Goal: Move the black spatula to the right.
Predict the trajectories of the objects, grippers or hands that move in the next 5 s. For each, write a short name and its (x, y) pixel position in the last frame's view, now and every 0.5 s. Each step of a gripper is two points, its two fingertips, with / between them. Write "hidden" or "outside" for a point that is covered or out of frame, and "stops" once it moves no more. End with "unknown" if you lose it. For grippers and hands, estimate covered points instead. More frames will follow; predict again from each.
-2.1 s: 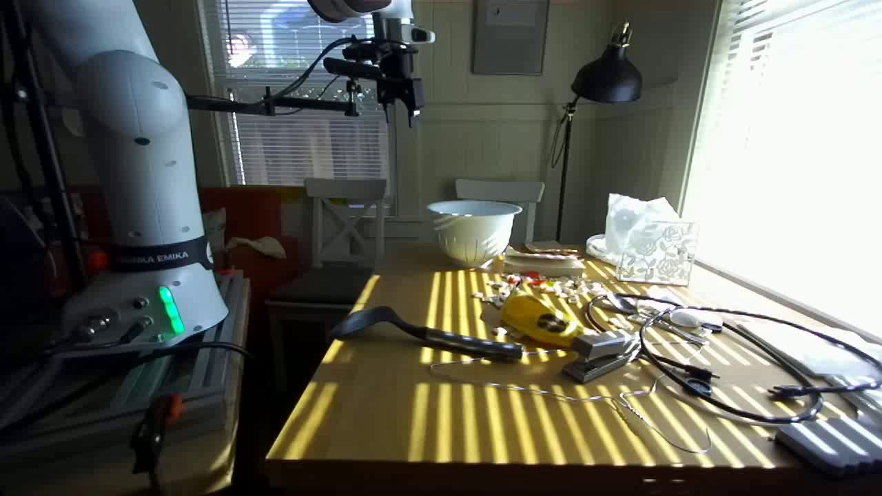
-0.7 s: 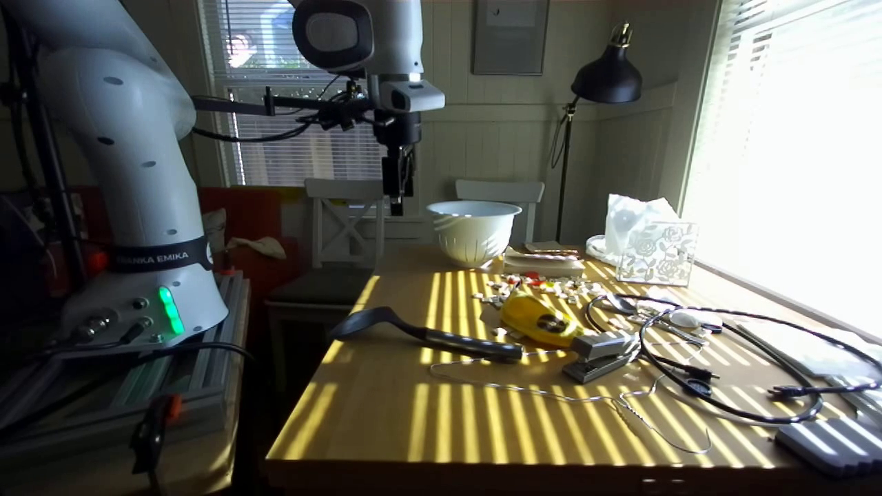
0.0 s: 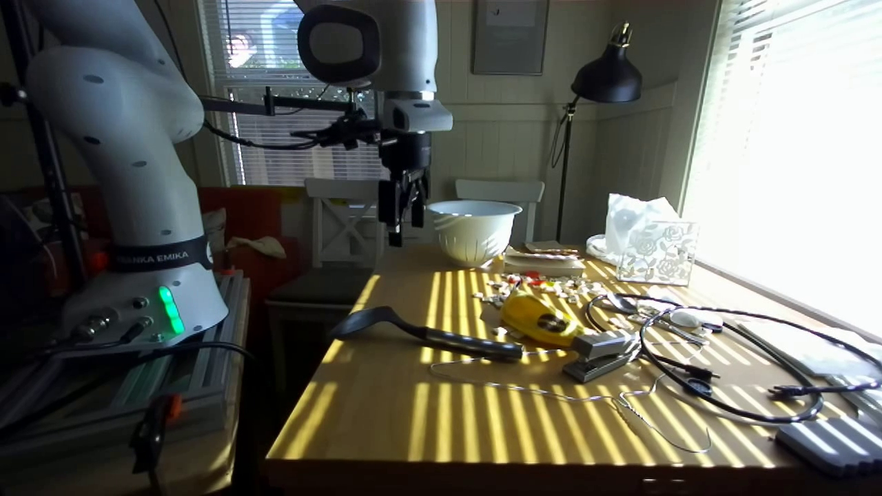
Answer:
black spatula: (426, 335) (426, 335) (426, 335) (426, 335) (426, 335) (429, 330) (436, 307) (446, 258) (455, 196) (457, 187) (507, 168)
gripper: (398, 245)/(418, 228) (424, 307)/(450, 288) (439, 323)/(464, 303) (437, 331)/(458, 312) (450, 350)/(462, 336) (461, 346)/(465, 341) (463, 327)/(468, 322) (474, 269)/(478, 263) (482, 202)/(485, 196) (482, 194)/(485, 188) (521, 173)/(527, 166)

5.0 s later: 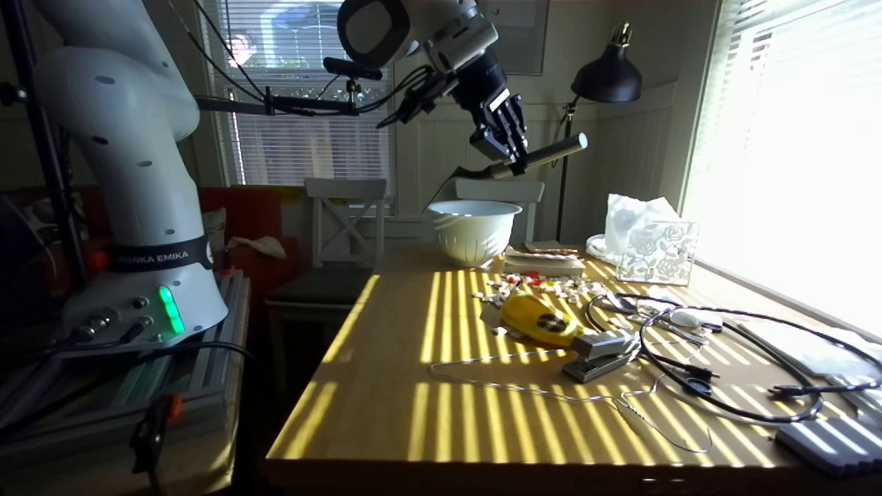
black spatula: (507, 168) (545, 191) (561, 138) (502, 139) (457, 163) (454, 168) (456, 171) (448, 149) (478, 157) (537, 183) (553, 192)
gripper: (521, 173)/(527, 166) (560, 217)/(568, 209) (580, 124)/(595, 120) (525, 120)/(542, 121) (483, 84)/(505, 90) (479, 58)/(503, 64) (476, 66)/(501, 71) (445, 27)/(468, 27) (483, 43)/(506, 43) (548, 102)/(567, 104) (565, 112)/(582, 114)

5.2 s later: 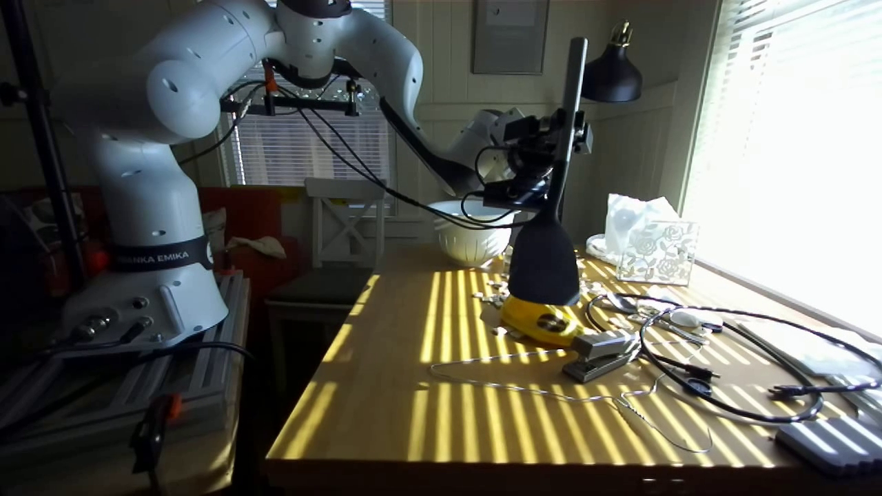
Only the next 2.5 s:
black spatula: (555, 193) (561, 244) (558, 279) (551, 320) (553, 356) (554, 375)
gripper: (564, 116)/(581, 118) (573, 190)/(587, 192) (575, 205)/(592, 208) (575, 200)/(597, 204) (563, 151)/(612, 157) (544, 75)/(597, 72)

